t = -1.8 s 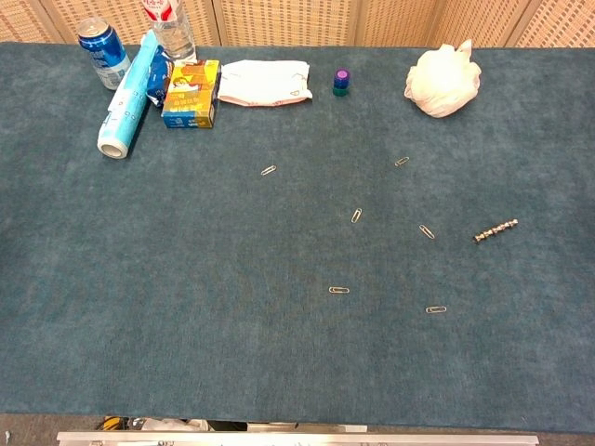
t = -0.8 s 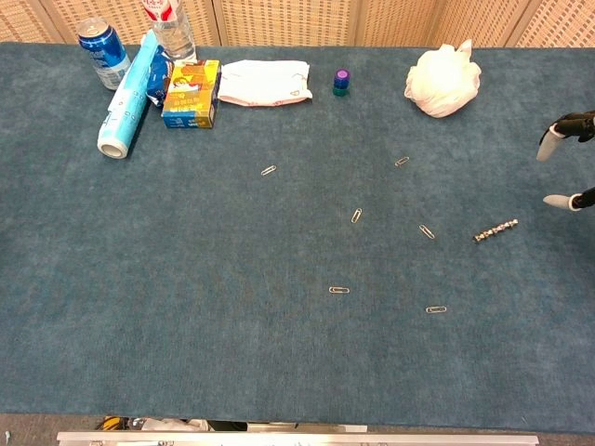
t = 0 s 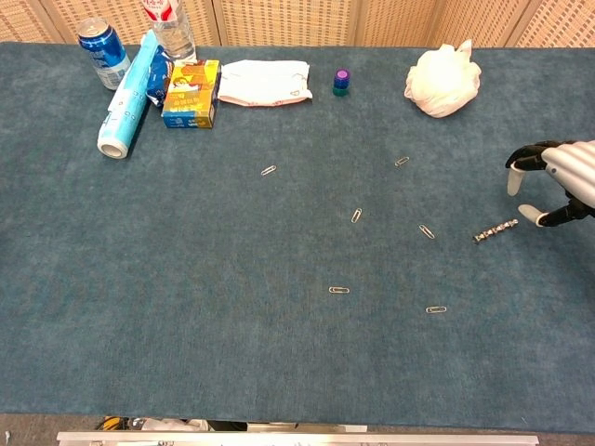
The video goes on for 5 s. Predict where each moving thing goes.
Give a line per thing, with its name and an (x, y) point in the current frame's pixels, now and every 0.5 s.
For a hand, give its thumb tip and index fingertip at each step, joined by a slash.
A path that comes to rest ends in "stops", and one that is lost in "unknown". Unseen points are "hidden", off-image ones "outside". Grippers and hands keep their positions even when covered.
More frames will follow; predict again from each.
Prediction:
right robot hand: (521, 208)/(512, 192) (520, 219)/(511, 205) (517, 223)/(508, 211) (517, 226)/(507, 214) (515, 229)/(506, 217) (514, 230)/(505, 218) (513, 230)/(505, 218) (513, 230)/(505, 218) (511, 231)/(504, 219) (512, 230)/(508, 221) (516, 226)/(511, 216)

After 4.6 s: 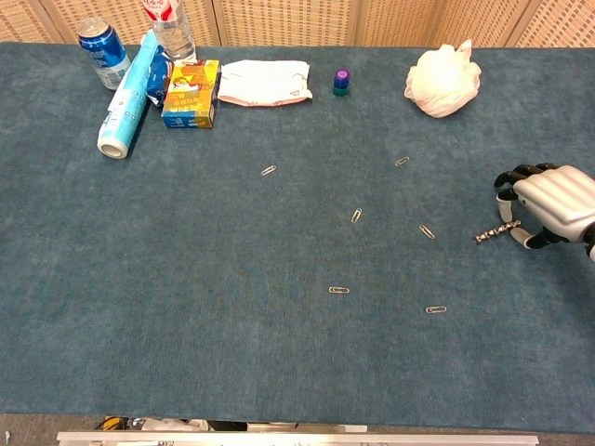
silver beaded magnetic rod: (498, 231) (500, 228) (497, 216) (490, 203) (465, 198) (444, 207) (444, 220) (451, 236) (449, 261) (444, 279) (449, 290)
metal paper clip: (427, 231) (427, 231) (427, 231) (427, 231) (427, 231) (427, 232) (432, 241) (439, 257) (439, 283) (436, 301) (441, 311)
right robot hand: (512, 230)/(508, 221) (517, 225)/(512, 215) (513, 212)/(508, 202) (505, 199)/(500, 188) (479, 194)/(473, 184) (457, 202)/(451, 193) (458, 215)/(450, 205) (466, 231)/(458, 221) (463, 256)/(454, 246) (458, 274)/(449, 264) (463, 285)/(453, 275)

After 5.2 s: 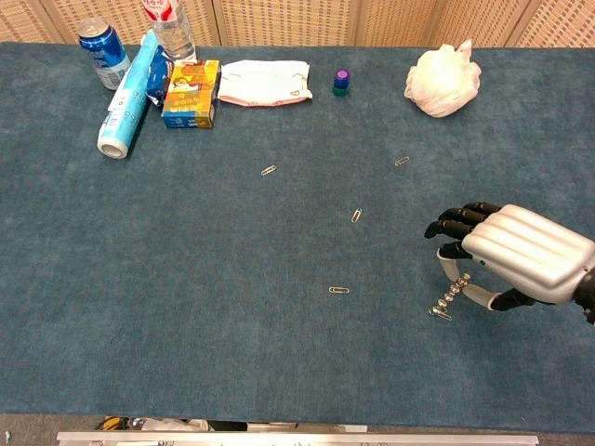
silver beaded magnetic rod: (451, 294) (448, 252) (444, 206) (444, 181) (434, 154) (415, 144) (415, 147) (421, 140) (474, 136) (509, 177) (496, 204)
metal paper clip: (443, 315) (437, 273) (433, 228) (434, 203) (425, 175) (407, 165) (406, 166) (412, 162) (460, 159) (494, 199) (482, 225)
metal paper clip: (438, 311) (433, 270) (430, 226) (430, 201) (423, 173) (404, 164) (404, 165) (410, 161) (456, 156) (490, 196) (479, 222)
metal paper clip: (402, 162) (402, 162) (402, 162) (402, 162) (402, 162) (402, 162) (403, 164) (409, 159) (456, 155) (489, 195) (479, 221)
right robot hand: (465, 289)/(455, 279) (463, 247)/(455, 237) (458, 202)/(452, 191) (457, 177)/(451, 167) (446, 149)/(441, 138) (426, 138)/(421, 129) (424, 140)/(419, 131) (432, 135)/(427, 125) (489, 131)/(484, 119) (522, 173)/(518, 162) (509, 199)/(504, 189)

